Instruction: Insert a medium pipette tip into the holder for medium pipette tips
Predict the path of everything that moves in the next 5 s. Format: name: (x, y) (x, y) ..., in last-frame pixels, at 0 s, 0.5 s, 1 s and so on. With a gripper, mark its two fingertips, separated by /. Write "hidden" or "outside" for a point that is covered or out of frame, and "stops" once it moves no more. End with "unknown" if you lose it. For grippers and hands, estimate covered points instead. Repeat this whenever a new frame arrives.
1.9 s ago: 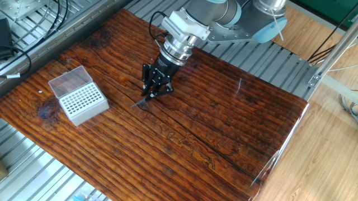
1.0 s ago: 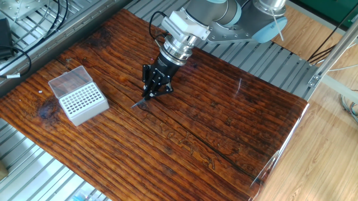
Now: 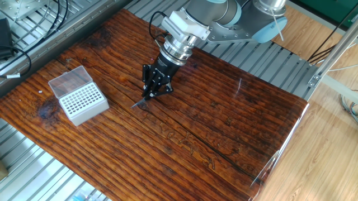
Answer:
translucent blue pipette tip: (139, 102) (139, 102) (139, 102) (139, 102) (139, 102) (139, 102) (139, 102) (142, 97) (144, 91) (146, 80) (149, 75)
gripper: (148, 100)/(144, 96) (148, 100)/(144, 96) (148, 100)/(144, 95) (148, 100)/(144, 95) (148, 100)/(144, 95) (148, 100)/(144, 95) (148, 100)/(144, 96) (149, 98)/(148, 98) (150, 87)/(150, 87) (153, 75)/(152, 75) (155, 71)/(154, 71)

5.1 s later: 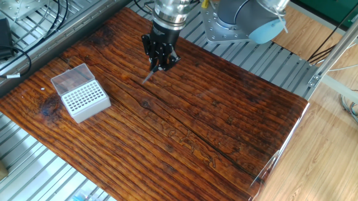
translucent blue pipette tip: (149, 75) (155, 73) (160, 74) (166, 73) (163, 70) (155, 67) (147, 63) (135, 61) (99, 59) (85, 56) (80, 52)
gripper: (155, 71)/(155, 71) (160, 69)/(160, 69) (165, 69)/(165, 69) (171, 68)/(171, 68) (169, 65)/(169, 64) (146, 62)/(145, 62) (149, 63)/(149, 63) (140, 55)/(139, 54) (102, 54)/(101, 54) (88, 53)/(87, 53) (83, 49)/(83, 49)

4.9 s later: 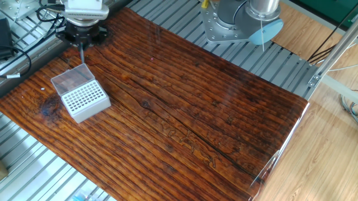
translucent blue pipette tip: (82, 54) (73, 48) (67, 49) (72, 62) (77, 72) (78, 73) (80, 76) (83, 81) (85, 85) (85, 86) hidden
gripper: (85, 51)/(85, 51) (77, 43)/(76, 43) (68, 41)/(67, 41) (73, 57)/(73, 57) (78, 65)/(78, 65) (70, 61)/(70, 61) (72, 69)/(72, 69) (76, 79)/(76, 79) (80, 78)/(79, 78) (83, 79)/(83, 79) (83, 80)/(83, 80)

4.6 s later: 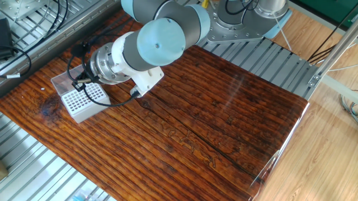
gripper: (83, 79)/(83, 79) (83, 80)/(83, 81) (83, 83)/(83, 84) (82, 86)/(82, 87) (81, 86)/(81, 87) (80, 83)/(80, 84) (79, 83)/(79, 83) (80, 83)/(80, 84) stops

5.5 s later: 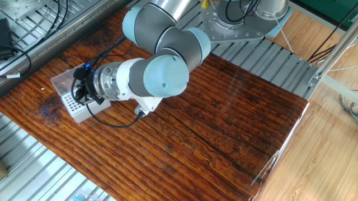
gripper: (82, 85)/(82, 85) (81, 86)/(81, 86) (81, 86)/(80, 86) (85, 84)/(81, 88) (89, 82)/(80, 91) (89, 81)/(80, 91) (95, 76)/(84, 82) (103, 87)/(100, 86) (107, 103)/(107, 103) (109, 112)/(109, 112) (102, 120)/(102, 119)

